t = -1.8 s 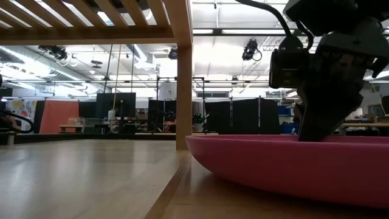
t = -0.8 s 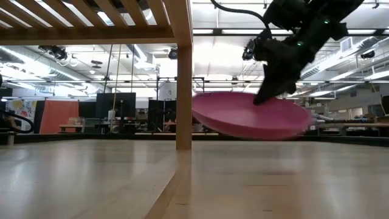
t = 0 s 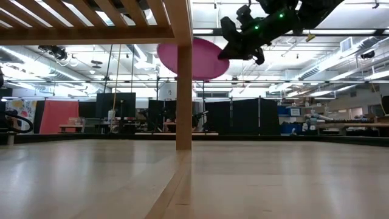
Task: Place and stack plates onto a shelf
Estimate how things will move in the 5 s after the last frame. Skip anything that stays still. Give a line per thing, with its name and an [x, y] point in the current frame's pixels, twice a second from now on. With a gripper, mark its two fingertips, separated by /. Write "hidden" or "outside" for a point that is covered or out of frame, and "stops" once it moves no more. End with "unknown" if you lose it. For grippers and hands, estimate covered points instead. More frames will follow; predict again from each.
pink plate: [193, 58] [188, 61] [185, 57] [182, 54] [180, 53] [179, 54] [179, 55] [188, 26] hidden hidden hidden
robot's left gripper: [141, 27]/[146, 26] [152, 45]/[158, 45] [155, 44]/[161, 43] [156, 45]/[159, 45] [158, 44]/[159, 44] [158, 45]/[159, 45] [157, 46]/[158, 45] [165, 26]/[165, 25] outside outside outside
robot's right gripper: [219, 57]/[220, 58] [216, 60]/[217, 60] [210, 54]/[211, 54] [209, 51]/[210, 51] [208, 51]/[210, 52] [202, 49]/[208, 55] [205, 44]/[214, 52] [241, 55]/[247, 60] [253, 69]/[257, 72] [253, 71]/[256, 75] [252, 71]/[255, 75]

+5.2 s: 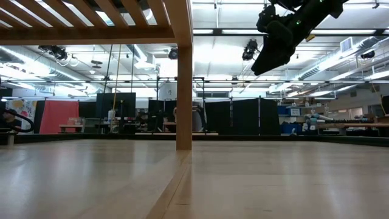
robot's left gripper: outside outside outside outside outside outside [130, 17]/[124, 4] [128, 13]/[124, 3] [128, 3]/outside [111, 23]/[105, 11] [93, 35]/[88, 23]
robot's right gripper: [252, 70]/[255, 75] [252, 70]/[255, 75] [252, 70]/[255, 75] [252, 70]/[255, 75] [252, 70]/[255, 75] [253, 70]/[255, 75] [259, 59]/[258, 71] [333, 77]/[320, 92] outside/[386, 114] outside outside

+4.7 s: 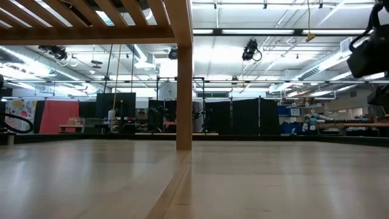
purple plate: hidden hidden hidden hidden [349, 138] [264, 104] [219, 60] [202, 55] [171, 58] [171, 57] [166, 56]
robot's left gripper: [100, 29]/[95, 16] [92, 36]/[86, 23] [93, 35]/[87, 23] [93, 35]/[87, 23] [96, 31]/[90, 19] [105, 28]/[102, 17] [120, 33]/[121, 25] [145, 38]/[149, 31] [141, 46]/[148, 42] [136, 45]/[144, 42] [135, 45]/[143, 43]
robot's right gripper: outside outside outside outside [370, 141]/[370, 142] [274, 106]/[275, 107] [251, 65]/[251, 65] [234, 52]/[235, 52] [203, 48]/[203, 48] [202, 45]/[202, 45] [194, 43]/[195, 43]

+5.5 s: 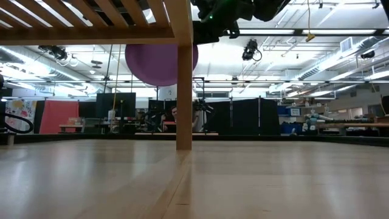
robot's left gripper: [137, 44]/[141, 43] [139, 45]/[140, 45] [139, 45]/[140, 45] [139, 45]/[140, 44] [139, 45]/[139, 45] [141, 43]/[142, 43] [139, 9]/[139, 8] outside outside outside outside
robot's right gripper: [194, 43]/[194, 43] [193, 43]/[194, 43] [191, 42]/[195, 42] [188, 40]/[197, 42] [192, 28]/[203, 30] [222, 0]/outside [238, 32]/[245, 33] [238, 49]/[245, 50] stops

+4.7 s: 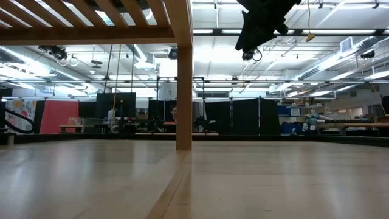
robot's left gripper: outside outside outside outside outside outside [86, 10]/[82, 5] [82, 7]/[78, 2] [88, 21]/[85, 16] [88, 11]/[82, 4] [109, 10]/[108, 5]
robot's right gripper: [238, 50]/[244, 52] [238, 50]/[244, 52] [237, 50]/[244, 52] [235, 48]/[241, 51] [208, 13]/[213, 19] outside [271, 2]/[271, 3] [293, 14]/[292, 14] [300, 6]/[300, 7] stops

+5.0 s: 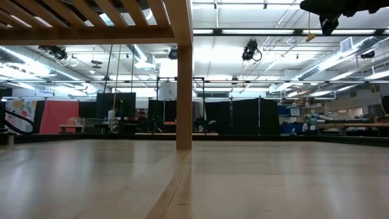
robot's left gripper: [109, 10]/[108, 5] [99, 23]/[95, 18] [88, 30]/[82, 26] [80, 37]/[72, 32] [78, 36]/[71, 31] [79, 36]/[71, 31] [79, 36]/[71, 31] [79, 36]/[71, 31] [93, 42]/[90, 36] [100, 38]/[97, 32] [104, 48]/[100, 43]
robot's right gripper: [300, 6]/[300, 7] [301, 10]/[301, 10] [301, 10]/[301, 11] [305, 12]/[305, 13] [308, 33]/[308, 33] [306, 50]/[306, 50] stops

